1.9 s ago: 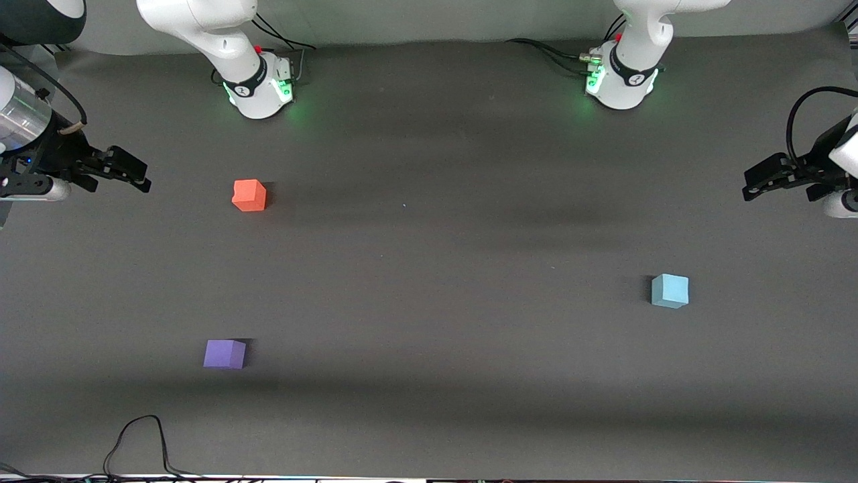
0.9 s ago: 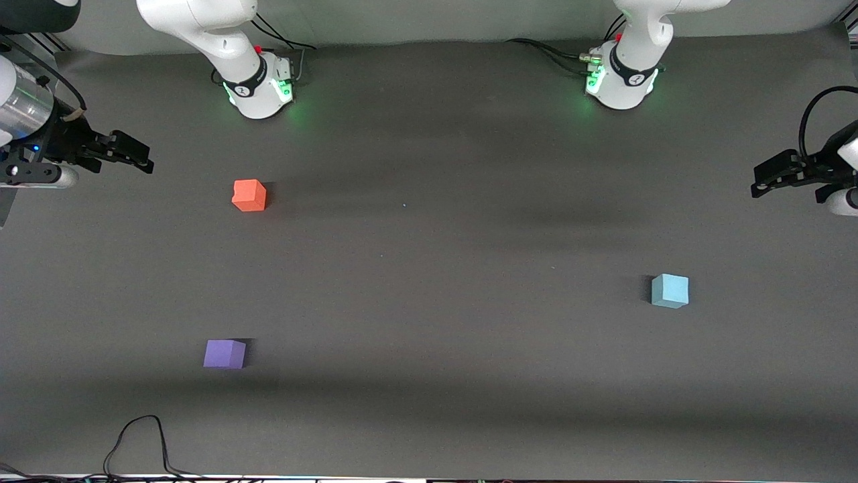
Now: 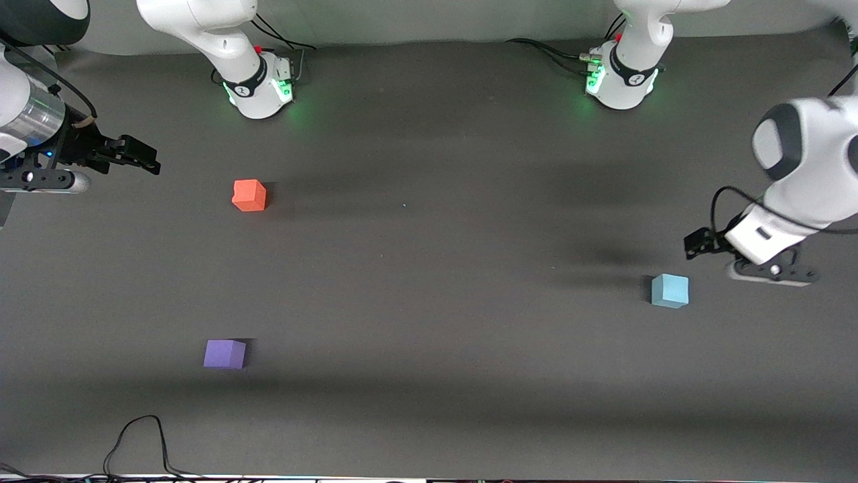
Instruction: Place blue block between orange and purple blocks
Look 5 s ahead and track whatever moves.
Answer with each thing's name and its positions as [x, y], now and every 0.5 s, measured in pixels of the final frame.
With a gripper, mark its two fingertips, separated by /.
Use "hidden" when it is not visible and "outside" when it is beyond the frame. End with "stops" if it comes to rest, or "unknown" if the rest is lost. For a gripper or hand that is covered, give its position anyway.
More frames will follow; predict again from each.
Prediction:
light blue block: [670, 291] [670, 291] [670, 291] [671, 292] [690, 285] [590, 264] [441, 235] [406, 233] hidden [406, 237] [406, 237]
robot's left gripper: [690, 256]/[736, 261] [660, 286]/[700, 291] [650, 286]/[685, 290] [657, 291]/[679, 293] [689, 279]/[714, 281] [580, 257]/[607, 255] [424, 228]/[447, 225] [393, 229]/[412, 228] [385, 239]/[420, 235] [431, 266]/[473, 259] [621, 311]/[664, 307]
robot's right gripper: [110, 169]/[157, 170] [110, 170]/[157, 171] [109, 172]/[156, 173] [109, 172]/[156, 173] [109, 171]/[156, 172] [107, 170]/[154, 171] [107, 173]/[154, 173] [112, 178]/[158, 179] [114, 178]/[160, 179] [153, 186]/[201, 181] [266, 216]/[310, 202]

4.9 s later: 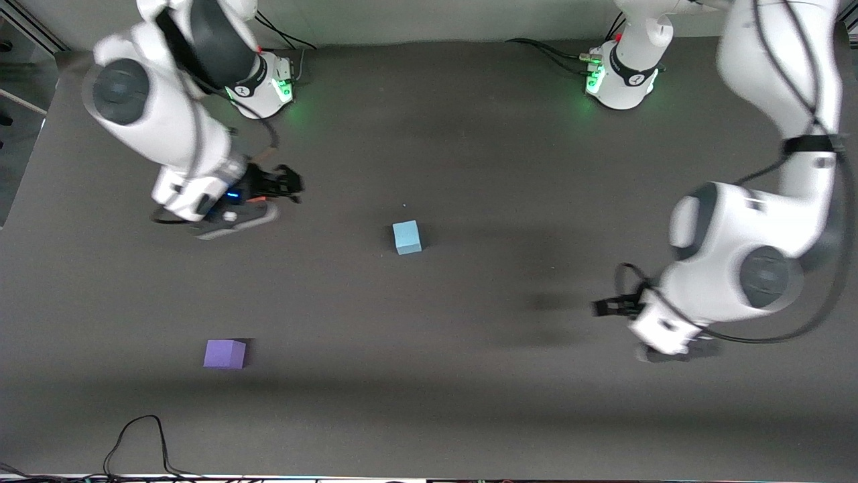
light blue block: [406, 237] [406, 237] [406, 237] [406, 238] [390, 241] [284, 253] [240, 265] [245, 269] stops
robot's left gripper: [599, 310]/[643, 305] [741, 278]/[792, 276] [765, 225]/[825, 224] [761, 210]/[823, 209] [758, 193]/[820, 192] [753, 193]/[814, 193] [749, 193]/[810, 194] stops
robot's right gripper: [248, 212]/[293, 199] [357, 229]/[396, 219] [384, 242]/[420, 238] [390, 238]/[420, 235] [385, 239]/[405, 238] [264, 248]/[286, 249] [222, 258]/[242, 262] [236, 265]/[255, 268] [235, 265]/[257, 267] [204, 262]/[239, 266] [141, 200]/[183, 201]

